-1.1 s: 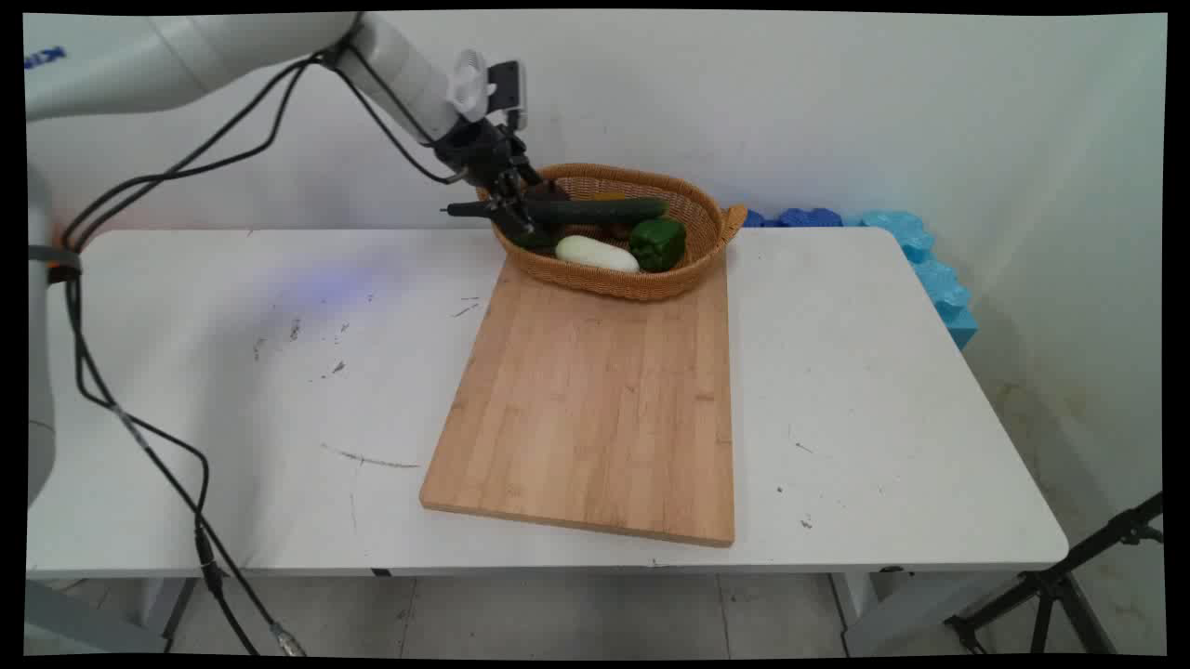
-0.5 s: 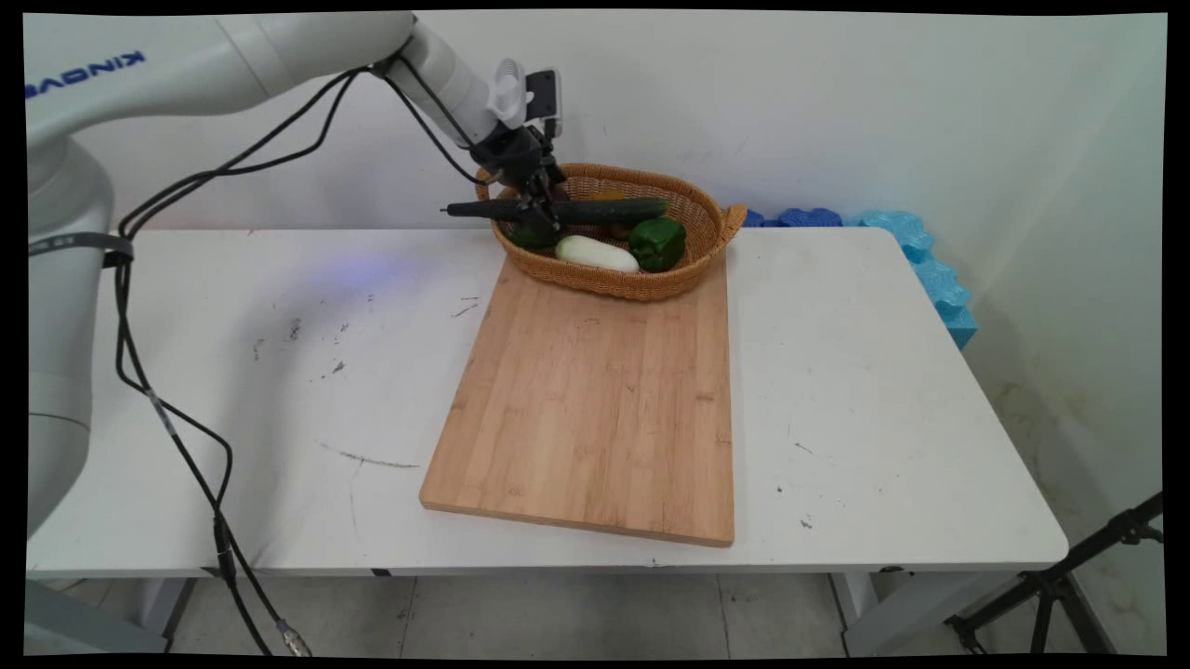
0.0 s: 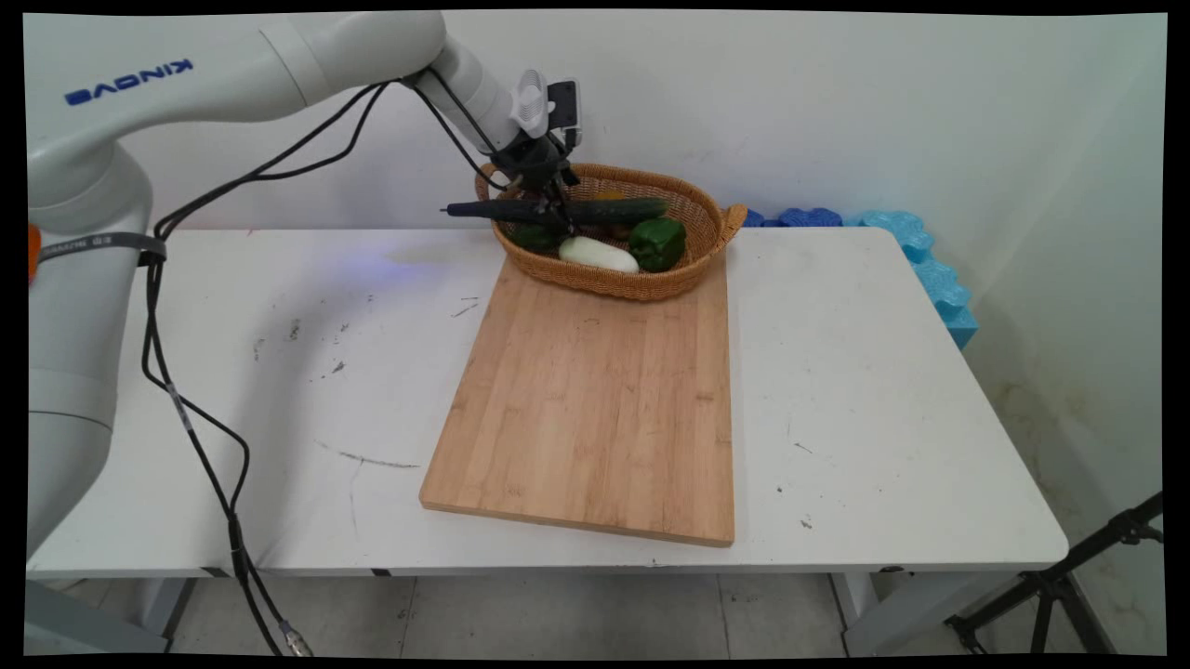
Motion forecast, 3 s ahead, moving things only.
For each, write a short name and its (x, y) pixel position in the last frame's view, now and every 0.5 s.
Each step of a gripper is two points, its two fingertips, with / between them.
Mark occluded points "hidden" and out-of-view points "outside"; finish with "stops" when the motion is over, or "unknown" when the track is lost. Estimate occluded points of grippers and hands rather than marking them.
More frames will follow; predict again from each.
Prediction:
long dark green cucumber: (560, 212) (560, 207) (560, 197) (560, 191) (562, 196) (562, 242) (565, 284)
black robot gripper: (563, 232)/(567, 204) (568, 223)/(571, 201) (571, 212)/(573, 191) (572, 206)/(575, 185) (575, 213)/(578, 190) (575, 261)/(578, 235) (575, 305)/(578, 277)

